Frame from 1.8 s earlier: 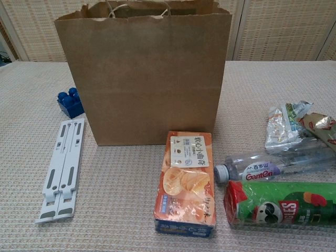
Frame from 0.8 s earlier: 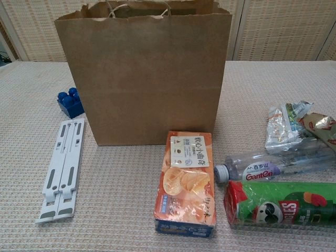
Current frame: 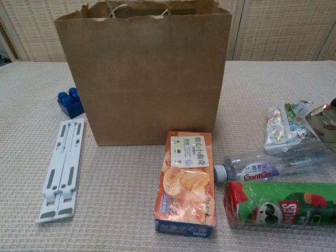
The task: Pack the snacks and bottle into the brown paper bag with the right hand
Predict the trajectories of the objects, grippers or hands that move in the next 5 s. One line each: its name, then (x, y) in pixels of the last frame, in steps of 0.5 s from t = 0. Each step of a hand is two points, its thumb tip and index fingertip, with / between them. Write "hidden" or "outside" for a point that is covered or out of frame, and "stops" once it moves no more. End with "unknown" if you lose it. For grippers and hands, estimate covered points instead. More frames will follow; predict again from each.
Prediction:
gold and red snack packet: (326, 123) hidden hidden (202, 5) hidden hidden hidden hidden hidden hidden hidden
white and green snack packet: (288, 127) (288, 127) (288, 127) (288, 127) (288, 127) (288, 127) (288, 127) (287, 127) (288, 124) (301, 83) hidden
right robot hand: (335, 132)/(331, 105) outside outside (202, 18)/(169, 13) (184, 13)/(159, 3) outside outside (327, 120)/(275, 87) (308, 128)/(263, 105) (314, 86)/(294, 66) outside

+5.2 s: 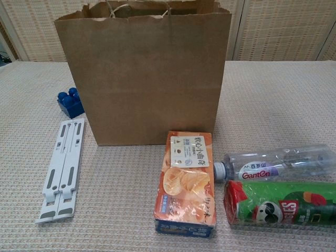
clear plastic water bottle: (278, 165) (278, 165) (278, 165) (278, 165) (278, 165) (278, 165) (273, 165) (279, 149) (284, 21) (249, 0) (165, 5)
right robot hand: outside outside outside outside (332, 88)/(283, 25) (321, 146)/(267, 92) (296, 179)/(244, 132) (283, 169)/(266, 148) (292, 55)/(296, 29) outside (138, 17)/(129, 0)

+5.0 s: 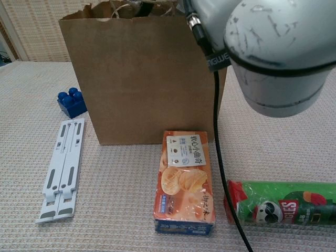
clear plastic water bottle: (165, 5) (175, 10) (198, 30) (210, 41) (210, 41) (210, 41) (210, 41) (210, 41) (210, 41) (209, 42) (205, 45)
green Pringles can: (285, 204) (285, 204) (285, 204) (285, 204) (281, 199) (279, 194) (280, 163) (277, 31) hidden (169, 5) hidden
right robot hand: (138, 17)/(129, 0) outside (315, 55)/(286, 0) (328, 128)/(283, 71) (313, 203)/(254, 144) (296, 218)/(243, 170) (288, 186)/(255, 145) outside outside (147, 12)/(144, 0) outside

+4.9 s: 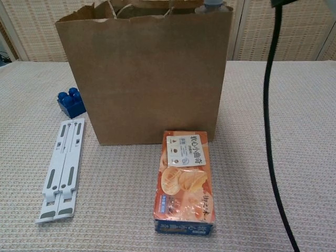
clear plastic water bottle: (205, 44) (206, 49) (207, 51) (207, 51) (207, 51) (207, 51) (207, 51) (207, 51) (207, 51) hidden hidden
orange cookie box: (184, 183) (184, 183) (184, 183) (184, 183) (184, 183) (180, 185) (158, 151) (102, 29) hidden (151, 7) (162, 5)
right robot hand: outside outside (305, 110)/(240, 49) (259, 150)/(179, 124) (221, 177)/(145, 166) (208, 187)/(136, 175) (192, 157)/(118, 132) outside outside (159, 19)/(116, 0) (156, 17)/(132, 0)

